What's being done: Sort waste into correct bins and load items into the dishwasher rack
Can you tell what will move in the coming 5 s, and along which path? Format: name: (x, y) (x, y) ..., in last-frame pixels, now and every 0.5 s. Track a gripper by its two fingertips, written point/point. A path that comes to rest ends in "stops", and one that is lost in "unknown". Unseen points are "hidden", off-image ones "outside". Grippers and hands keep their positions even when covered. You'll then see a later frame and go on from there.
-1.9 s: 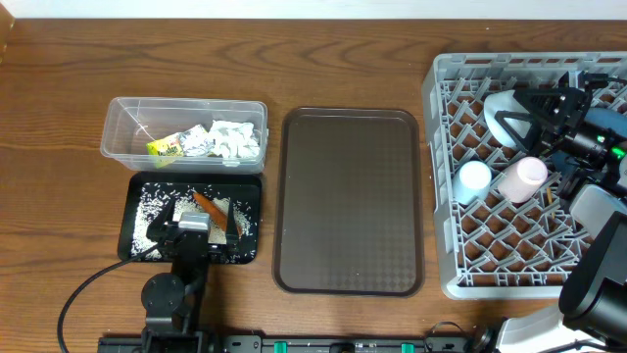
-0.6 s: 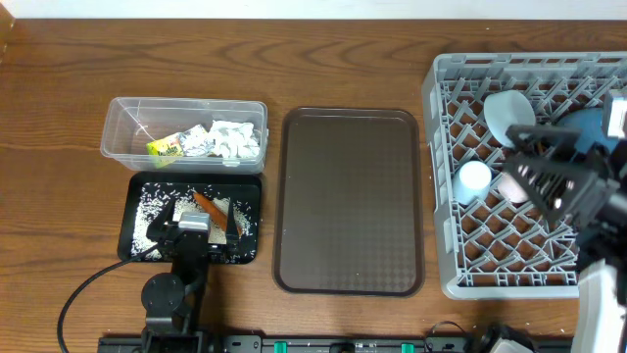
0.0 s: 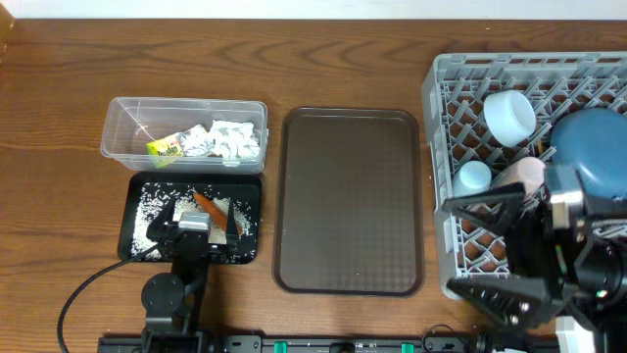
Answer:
right gripper: (448, 284)/(444, 205) (434, 277)/(427, 218) (423, 270)/(413, 232) (413, 270)/(406, 249) (410, 277)/(403, 260) (408, 296)/(400, 270) (407, 322)/(397, 282) (408, 345)/(398, 296) (408, 351)/(399, 307) (405, 351)/(400, 307) (403, 351)/(403, 298)

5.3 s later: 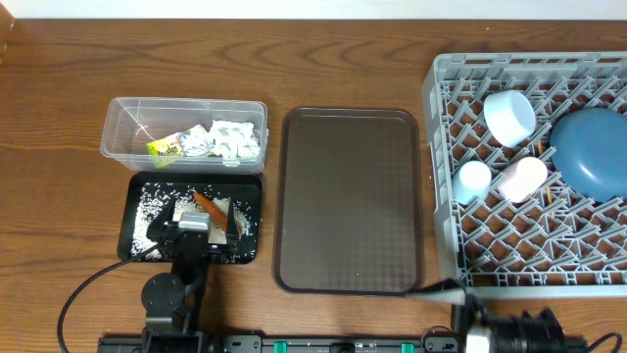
right gripper: (402, 351)/(405, 293) (393, 320)/(402, 258) (391, 278)/(419, 225) (410, 244)/(451, 204) (451, 216)/(508, 201) (485, 196)/(547, 196) (467, 199)/(528, 197) (456, 201)/(515, 197) stops

